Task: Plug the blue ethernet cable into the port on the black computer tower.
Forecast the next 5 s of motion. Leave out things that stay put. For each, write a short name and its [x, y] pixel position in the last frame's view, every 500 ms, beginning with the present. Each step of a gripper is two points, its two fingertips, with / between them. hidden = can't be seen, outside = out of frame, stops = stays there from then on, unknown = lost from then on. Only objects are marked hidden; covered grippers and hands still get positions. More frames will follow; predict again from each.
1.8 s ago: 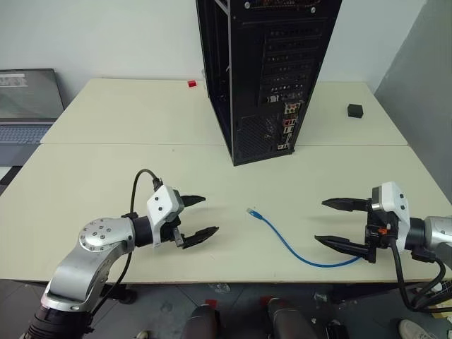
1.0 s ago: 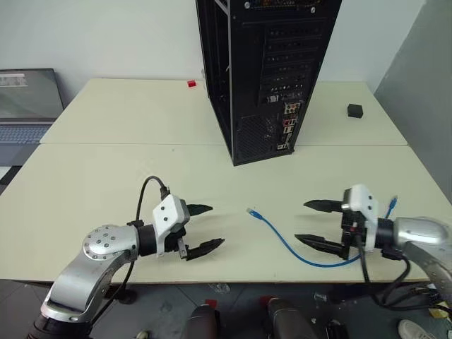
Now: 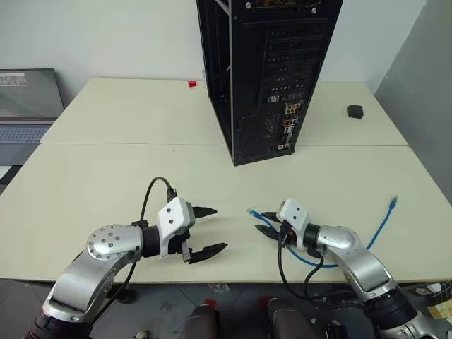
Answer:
blue ethernet cable: [326, 237] [324, 236] [324, 235] [323, 235] [323, 235] [324, 233] [327, 230] [329, 226] [328, 225] [334, 216] [345, 203]
left gripper: [218, 211]/[228, 244] [221, 204]/[233, 234] [235, 208]/[241, 231] [242, 215]/[244, 228] [243, 220]/[244, 227] [246, 216]/[246, 223] [250, 209]/[249, 216] [251, 203]/[251, 210] [250, 202]/[250, 209] [247, 191]/[253, 199] [241, 172]/[260, 182]
right gripper: [260, 214]/[254, 225] [257, 214]/[256, 219] [253, 219]/[252, 224] [251, 220]/[251, 226] [251, 218]/[250, 230] [253, 212]/[250, 230] [255, 204]/[249, 224] [256, 199]/[249, 218] [254, 202]/[251, 211] [265, 187]/[263, 192] [284, 160]/[281, 165]

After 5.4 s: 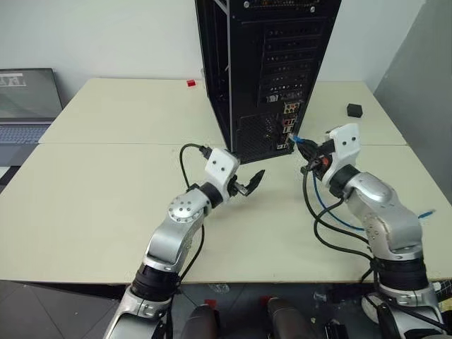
blue ethernet cable: [354, 192] [354, 189] [353, 188] [351, 187] [350, 186] [350, 186] [350, 185] [348, 185] [346, 184] [344, 183] [342, 182]
left gripper: [237, 157]/[265, 169] [240, 152]/[268, 165] [241, 150]/[269, 163] stops
right gripper: [299, 138]/[296, 143] [297, 134]/[295, 138] [295, 129]/[295, 133] [294, 129]/[293, 133] [293, 127]/[292, 132] [293, 126]/[292, 130] [293, 126]/[292, 130] [291, 125]/[290, 129] [289, 125]/[288, 129] [286, 124]/[286, 128] [284, 123]/[283, 128]

